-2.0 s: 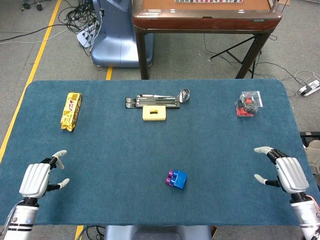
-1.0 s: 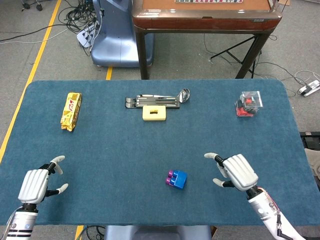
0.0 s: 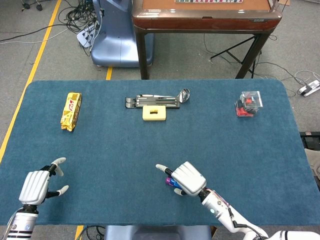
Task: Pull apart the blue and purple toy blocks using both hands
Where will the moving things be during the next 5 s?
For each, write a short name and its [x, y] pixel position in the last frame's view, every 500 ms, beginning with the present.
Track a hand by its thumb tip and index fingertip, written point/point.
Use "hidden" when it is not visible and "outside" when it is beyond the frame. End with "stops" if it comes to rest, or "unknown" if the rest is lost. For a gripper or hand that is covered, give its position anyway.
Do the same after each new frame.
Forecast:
blue toy block: [178, 179] [178, 179] hidden [178, 179] [180, 178] [181, 176] [181, 175] [181, 174] [181, 174] [182, 175] [182, 171]
left robot hand: [68, 187]/[66, 159] [69, 187]/[66, 160] [69, 187]/[66, 160] [69, 187]/[67, 160] [70, 187]/[68, 160] [71, 188]/[69, 160] [72, 188]/[70, 161] [72, 188]/[70, 161] [71, 189]/[70, 162] [73, 189]/[70, 161] [74, 188]/[72, 161]
right robot hand: [175, 190]/[156, 166] [172, 190]/[153, 167] [173, 190]/[154, 167] [175, 189]/[157, 165] [180, 186]/[163, 162] [183, 184]/[167, 159] [185, 184]/[169, 160] [186, 183]/[170, 160] [186, 184]/[172, 163] [186, 183]/[176, 166] [187, 180]/[177, 162]

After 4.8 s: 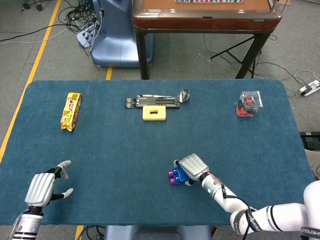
blue toy block: [181, 174] [185, 167] [192, 151] [196, 138] [184, 136] [174, 136] [169, 135] [166, 136] [165, 136] stops
purple toy block: [173, 178] [175, 170] [181, 153] [183, 139] [171, 137] [160, 137] [156, 137] [153, 137] [151, 138] stops
left robot hand: [73, 189]/[70, 162] [75, 186]/[74, 159] [101, 168]/[99, 139] [126, 151]/[123, 120] [139, 147]/[135, 113] [146, 151]/[141, 112] [151, 153]/[146, 113] [154, 151]/[149, 113] [155, 149]/[150, 116] [156, 150]/[153, 124] [158, 150]/[154, 128]
right robot hand: [186, 182]/[175, 166] [189, 176]/[179, 158] [195, 162]/[186, 141] [199, 149]/[190, 127] [187, 147]/[178, 125] [177, 147]/[167, 125] [172, 147]/[162, 125] [169, 147]/[159, 125] [167, 148]/[158, 126] stops

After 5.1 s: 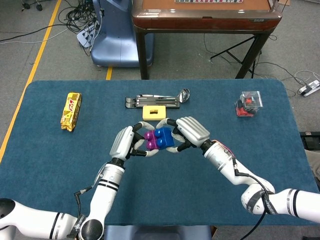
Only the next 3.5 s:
blue toy block: [165, 138] [165, 137] [165, 138] [170, 140] [178, 142] [183, 144] [185, 161] [188, 167]
purple toy block: [151, 140] [151, 140] [150, 139] [147, 142] [145, 152] [149, 160] [134, 173] [130, 175]
left robot hand: [158, 150]/[154, 128] [158, 149]/[154, 128] [155, 149]/[151, 128] [153, 153]/[148, 132] [149, 161]/[148, 141] [148, 167]/[150, 146] [140, 167]/[141, 136] [111, 162]/[107, 129]
right robot hand: [166, 149]/[157, 127] [167, 149]/[158, 127] [168, 149]/[159, 127] [174, 150]/[166, 129] [183, 152]/[174, 132] [187, 154]/[179, 135] [191, 152]/[182, 124] [206, 152]/[199, 119]

